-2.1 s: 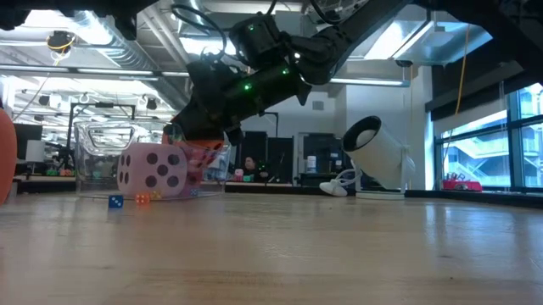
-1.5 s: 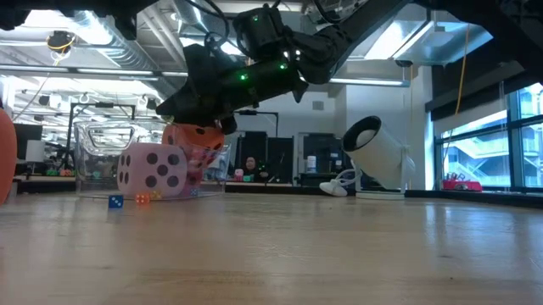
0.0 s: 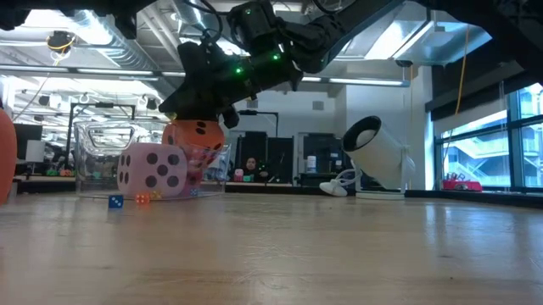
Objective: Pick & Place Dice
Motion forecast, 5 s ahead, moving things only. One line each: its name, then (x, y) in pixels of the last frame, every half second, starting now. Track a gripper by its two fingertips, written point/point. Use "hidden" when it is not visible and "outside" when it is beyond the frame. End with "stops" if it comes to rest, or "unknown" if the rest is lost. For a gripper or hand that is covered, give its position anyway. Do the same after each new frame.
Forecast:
large light pink die: (152, 170) (149, 170) (144, 170) (140, 170) (134, 170) (132, 169) (132, 169) (133, 170) (136, 170) stops
large orange die: (193, 145) (190, 145) (186, 146) (184, 145) (181, 143) (180, 142) (181, 143) (182, 144) stops
small yellow-green die: (171, 115) (165, 117) (155, 118) (153, 116) (150, 110) (154, 101) (159, 108) (156, 114) hidden hidden hidden
robot's right gripper: (161, 107)/(169, 114) (156, 104)/(164, 110) (147, 114)/(155, 120) (144, 109)/(152, 116) (141, 105)/(149, 113) (145, 91)/(152, 99) (152, 100)/(160, 104) (147, 116)/(155, 120) (148, 119)/(155, 121) (154, 123)/(160, 120) (157, 123)/(163, 118)

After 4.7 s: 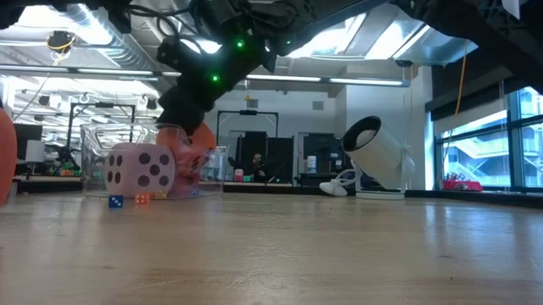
robot's left gripper: outside outside outside outside outside outside outside outside outside outside (186, 47)/(186, 47)
robot's right gripper: (157, 124)/(163, 119) (153, 122)/(161, 119) (130, 58)/(135, 70) (138, 20)/(140, 35) (197, 17)/(199, 29) (303, 36)/(308, 41) (380, 34)/(383, 39) (397, 54)/(397, 61) stops

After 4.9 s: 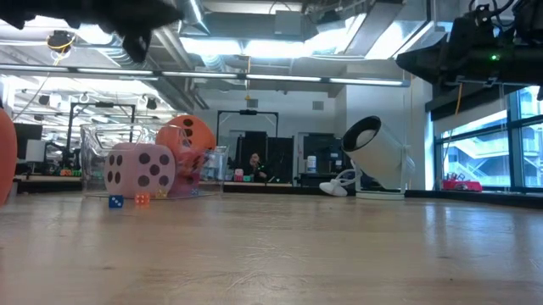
large orange die: (2, 157) (2, 157) (2, 157) (2, 157) (2, 157) (2, 157) (2, 157) (2, 157) (4, 158) (5, 156) (19, 117)
robot's left gripper: (186, 14)/(185, 14) (168, 86)/(168, 86) (123, 79)/(128, 64) (45, 60)/(53, 30) outside outside outside outside outside outside outside

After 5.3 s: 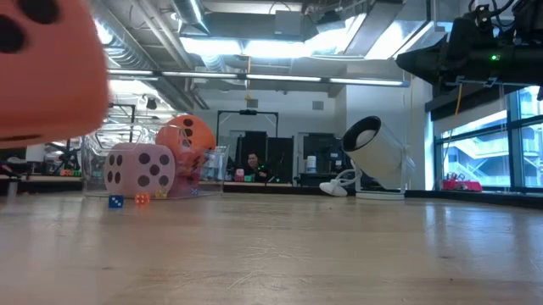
large orange die: (41, 66) (129, 50) (188, 41) (194, 58) (181, 76) (161, 92) (120, 115) (127, 125) (131, 129) stops
robot's left gripper: outside (107, 10)/outside (156, 7)/outside (181, 23)/(181, 21) (169, 45)/(169, 44) (158, 55)/(159, 54) (151, 50)/(151, 49) (148, 57)/(149, 56) (149, 59)/(151, 56) (153, 72)/(161, 63) (160, 70)/(171, 61)

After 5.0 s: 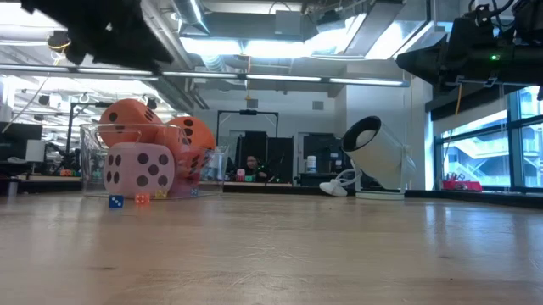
robot's left gripper: (160, 70)/(171, 61) (157, 90)/(173, 80) (139, 133)/(157, 126) (125, 146)/(142, 144) (100, 173)/(118, 176) (101, 182)/(119, 185) (104, 185)/(120, 191) (106, 188)/(121, 194) (113, 191)/(128, 196) (114, 196)/(129, 202) (115, 201)/(129, 206)

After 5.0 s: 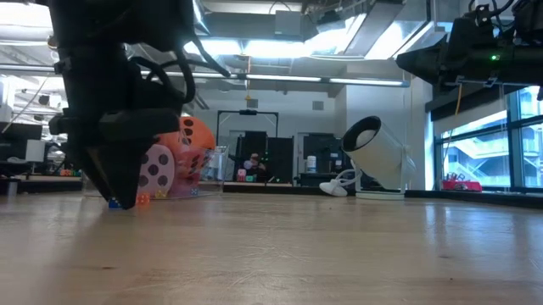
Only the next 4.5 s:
small dark blue die: (115, 202) (127, 199) (139, 197) (176, 158) (192, 97) (166, 71) (153, 99) (153, 113) (137, 131) (131, 138)
robot's left gripper: (115, 201)/(129, 206) (116, 203)/(128, 207) (133, 202)/(134, 202) (182, 165)/(185, 164) (201, 89)/(203, 87) (168, 64)/(171, 62) (155, 99)/(158, 100) (153, 116)/(161, 118) (150, 117)/(164, 119) (161, 112)/(173, 112)

